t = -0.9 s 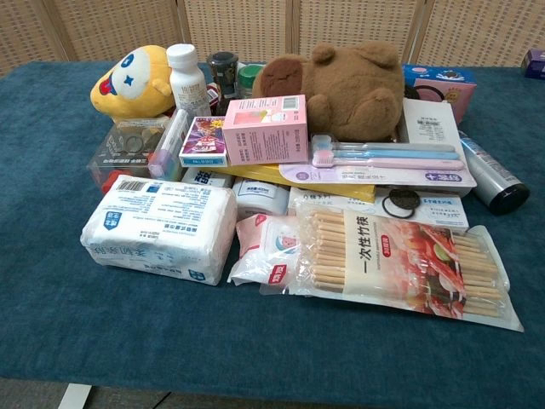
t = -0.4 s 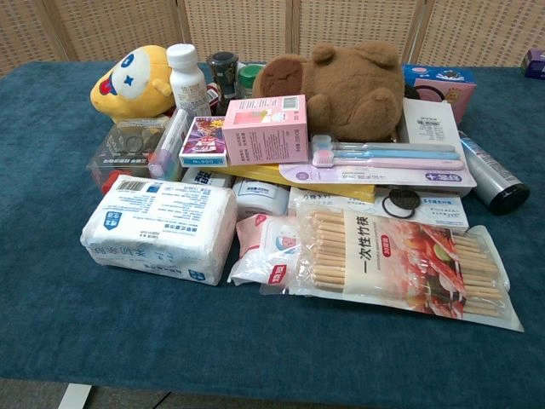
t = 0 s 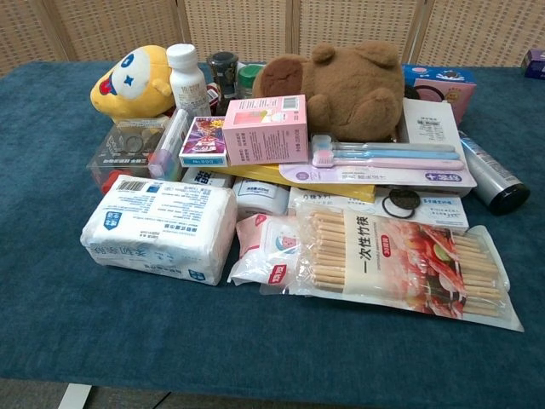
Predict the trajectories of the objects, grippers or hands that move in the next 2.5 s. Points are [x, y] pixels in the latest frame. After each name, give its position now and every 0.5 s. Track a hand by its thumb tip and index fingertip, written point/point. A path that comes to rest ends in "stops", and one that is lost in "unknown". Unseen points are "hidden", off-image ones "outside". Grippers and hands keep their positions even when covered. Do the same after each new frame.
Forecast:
brown capybara plush toy: [332, 92] [332, 92] [332, 92] [332, 92] [365, 58] [402, 18]
five-fingered robot hand: outside [463, 85]/[436, 10] [402, 91]/[376, 26] [370, 107]/[342, 51] [398, 65]/[372, 16] outside

